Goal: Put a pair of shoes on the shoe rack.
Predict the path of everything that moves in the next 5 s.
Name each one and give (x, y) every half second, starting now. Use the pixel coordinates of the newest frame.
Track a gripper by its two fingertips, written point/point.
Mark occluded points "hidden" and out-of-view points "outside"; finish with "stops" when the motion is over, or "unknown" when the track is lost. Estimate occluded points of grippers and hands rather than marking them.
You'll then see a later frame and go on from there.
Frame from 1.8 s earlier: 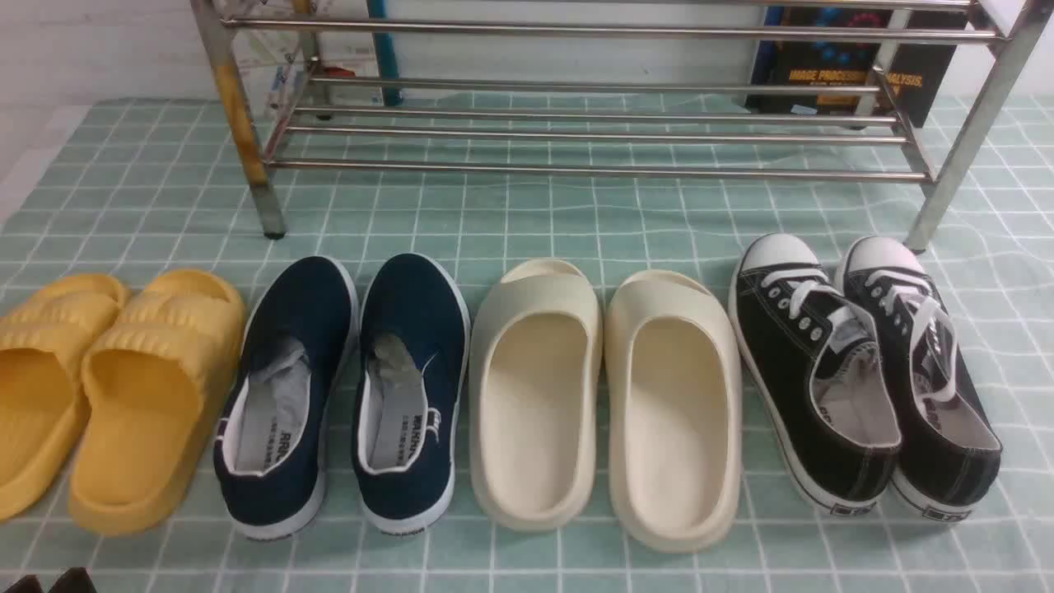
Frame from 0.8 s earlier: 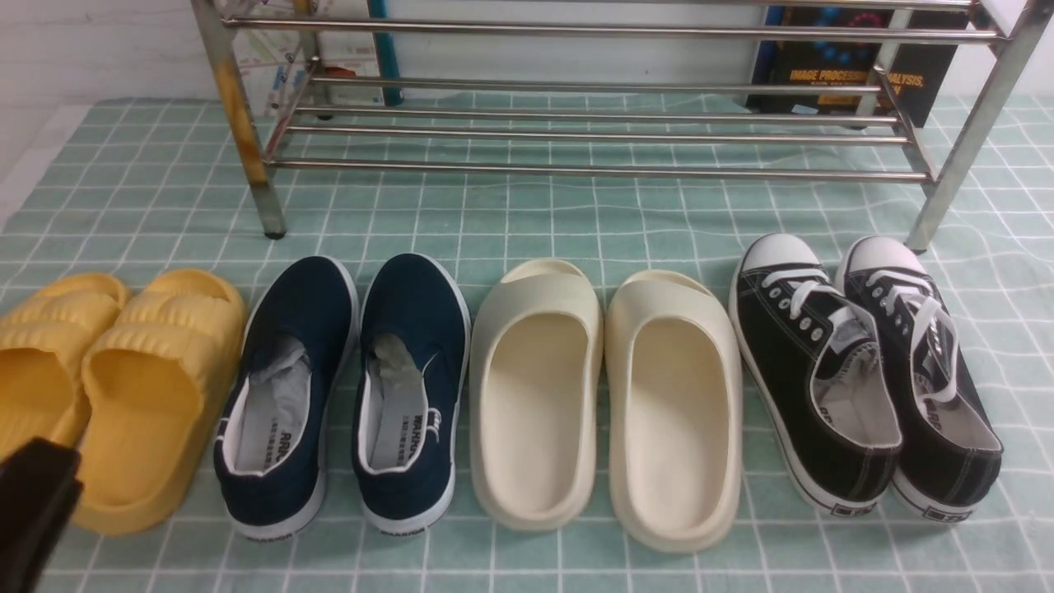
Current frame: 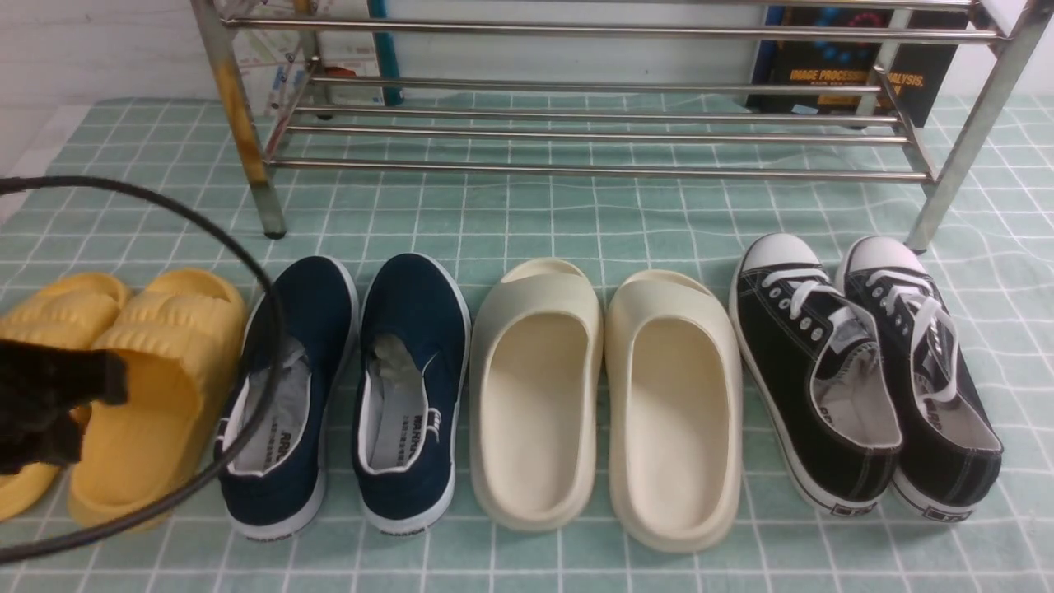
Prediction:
navy slip-on shoe: (287, 397) (287, 397) (288, 397) (272, 292) (321, 214) (350, 163) (377, 116) (385, 122) (385, 125) (385, 117) (384, 114)
robot's left gripper: (18, 451)/(72, 440) (195, 437)/(256, 427) (241, 464)/(267, 459) (209, 341)/(214, 340) (281, 236)/(286, 235) (325, 163)/(329, 163) (356, 145)/(359, 144) (352, 129)/(374, 122) (326, 118)/(351, 113) (390, 207)/(390, 207) (370, 176)/(370, 176)

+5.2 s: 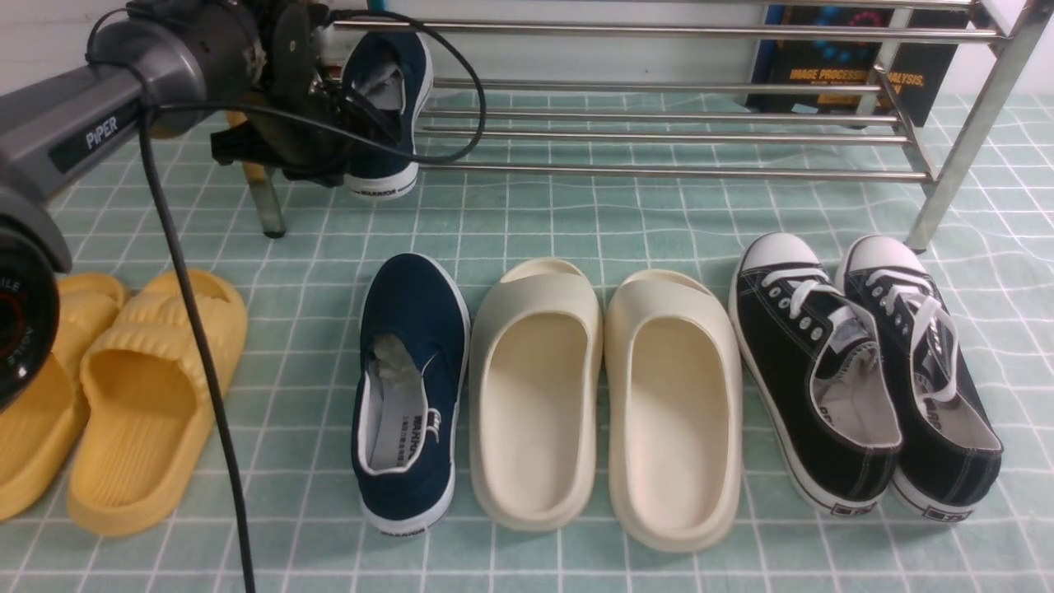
navy slip-on shoe: (410, 394) (410, 394) (410, 394) (415, 378) (438, 302) (461, 226) (464, 181) (473, 117) (473, 125) stops
robot's left gripper: (356, 174)/(359, 173) (267, 79)/(329, 69) (282, 324)/(348, 319) (360, 430)/(419, 422) (383, 458)/(394, 457) (408, 268)/(411, 268) (455, 205)/(457, 204) (476, 139)/(478, 138) (453, 139)/(468, 131) (421, 108)/(451, 96) (488, 242)/(488, 242)

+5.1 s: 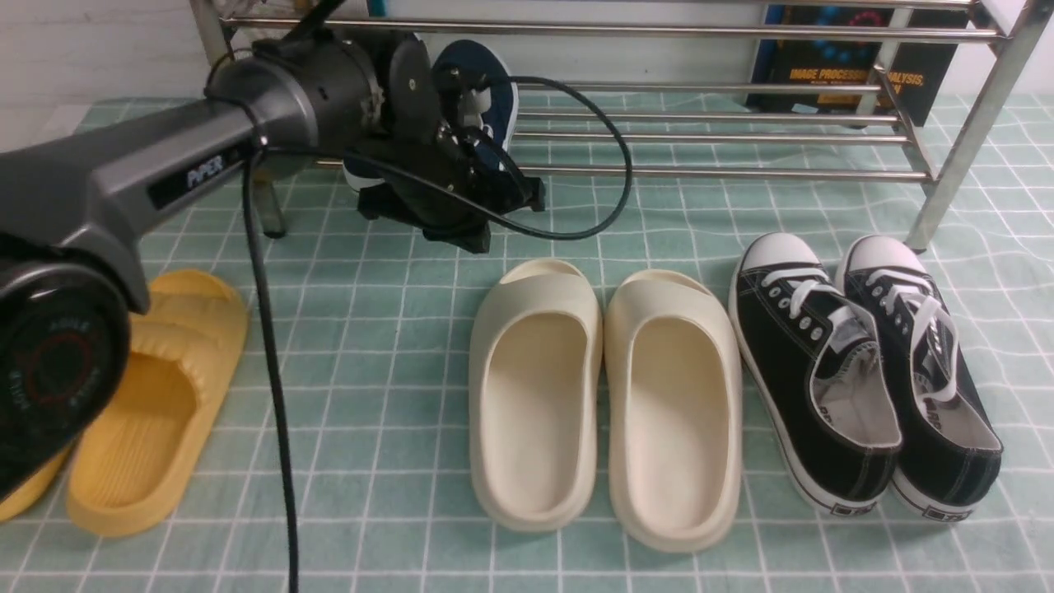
robot's left gripper: (504, 241)/(504, 241) (480, 189)/(480, 189) (445, 113)/(446, 113) outside (55, 342)/(62, 341) (45, 468)/(53, 467) outside (18, 542)/(18, 542) outside stops

